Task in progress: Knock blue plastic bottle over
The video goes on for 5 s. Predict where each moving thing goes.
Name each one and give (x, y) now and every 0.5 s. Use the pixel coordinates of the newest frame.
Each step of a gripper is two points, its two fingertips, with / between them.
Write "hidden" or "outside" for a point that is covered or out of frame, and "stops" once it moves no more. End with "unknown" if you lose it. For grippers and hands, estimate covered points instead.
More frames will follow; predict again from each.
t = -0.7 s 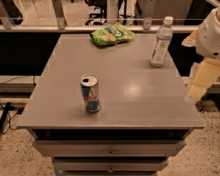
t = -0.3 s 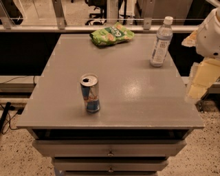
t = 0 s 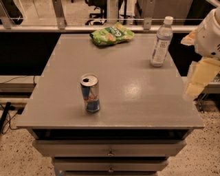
clear plastic bottle with blue and white label: (162, 43) (162, 43) (162, 43) (162, 43) (162, 43) (162, 43) (157, 43) (143, 51) (132, 62) (133, 66) (139, 70)
white robot gripper with yellow fingers: (187, 98)/(182, 42) (183, 87)/(183, 37) (178, 76)/(185, 32) (172, 67)/(184, 29) (165, 62)/(179, 28) (158, 59)/(172, 30) (149, 56)/(163, 30) (138, 54)/(151, 30) (131, 55)/(144, 31) (133, 56)/(145, 31) (148, 59)/(156, 32)

